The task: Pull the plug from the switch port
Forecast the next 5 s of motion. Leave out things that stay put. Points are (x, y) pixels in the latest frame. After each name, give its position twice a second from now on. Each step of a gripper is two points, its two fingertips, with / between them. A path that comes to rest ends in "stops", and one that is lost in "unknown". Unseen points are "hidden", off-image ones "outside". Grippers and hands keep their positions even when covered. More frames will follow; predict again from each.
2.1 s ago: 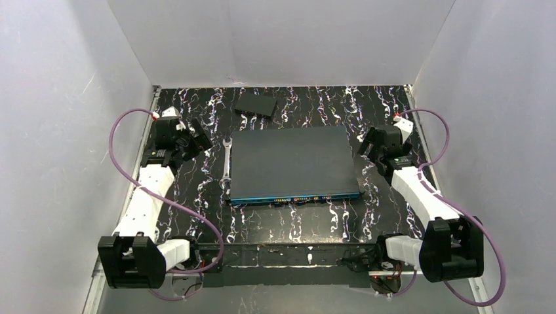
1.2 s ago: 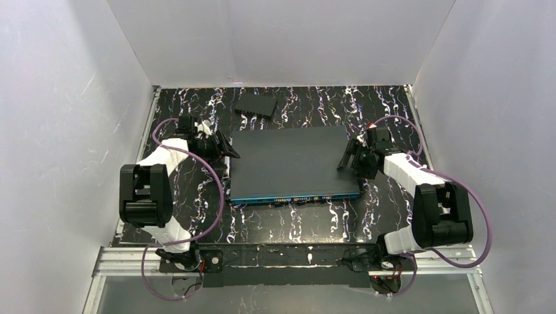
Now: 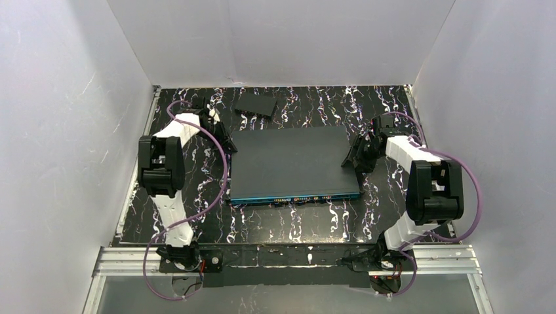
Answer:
large dark network switch with teal front: (293, 164) (296, 155) (299, 151) (299, 151) (299, 151) (299, 151) (298, 149) (295, 145) stops
silver wrench: (227, 160) (226, 158) (225, 154) (225, 154) (225, 154) (225, 154) (225, 154) hidden (222, 135) stops
left gripper: (237, 151)/(228, 155) (245, 133)/(236, 137) (251, 132)/(241, 136) (253, 150)/(242, 154) (254, 168)/(243, 172) (255, 177)/(244, 182) (251, 172)/(242, 176) (248, 160)/(238, 164) (248, 154)/(234, 159) (244, 154)/(232, 161) (244, 155)/(232, 165)
right gripper: (342, 166)/(356, 171) (344, 162)/(358, 168) (345, 162)/(359, 168) (345, 167)/(359, 173) (344, 172)/(358, 178) (343, 175)/(358, 181) (341, 176)/(355, 184) (336, 178)/(348, 187) (335, 176)/(348, 185) (335, 168)/(348, 178) (335, 166)/(349, 175)

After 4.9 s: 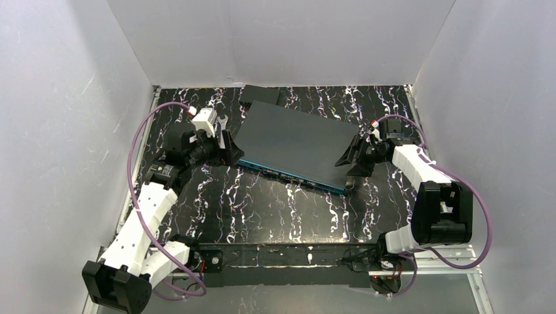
left gripper: (243, 154)/(232, 164) (244, 161)/(234, 169) (245, 168)/(236, 175) (250, 171)/(240, 177) (257, 172)/(247, 176) (260, 172)/(250, 178) (262, 172)/(252, 181) (263, 173)/(253, 183) (265, 173)/(254, 184) stops
right gripper: (335, 164)/(348, 173) (336, 171)/(349, 178) (336, 178)/(350, 182) stops

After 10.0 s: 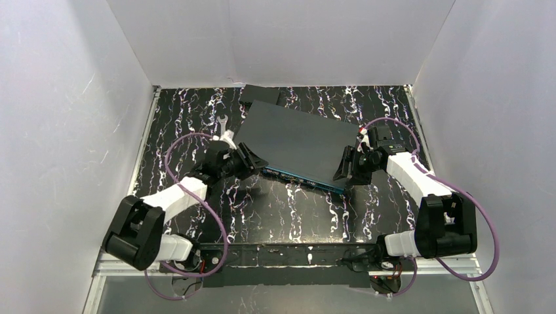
left gripper: (268, 164)/(255, 174) (282, 178)/(271, 181) (273, 178)/(264, 180) (269, 171)/(258, 178) (263, 167)/(252, 174) (266, 157)/(254, 166) (268, 153)/(256, 162) (265, 155)/(254, 164) (263, 159)/(251, 166) stops
right gripper: (333, 180)/(348, 184) (334, 180)/(349, 184) (339, 182)/(352, 187) (333, 189)/(346, 191) (334, 191)/(347, 193) (334, 184)/(347, 187) (336, 178)/(349, 181) (333, 166)/(348, 169) (329, 152)/(346, 156) stops

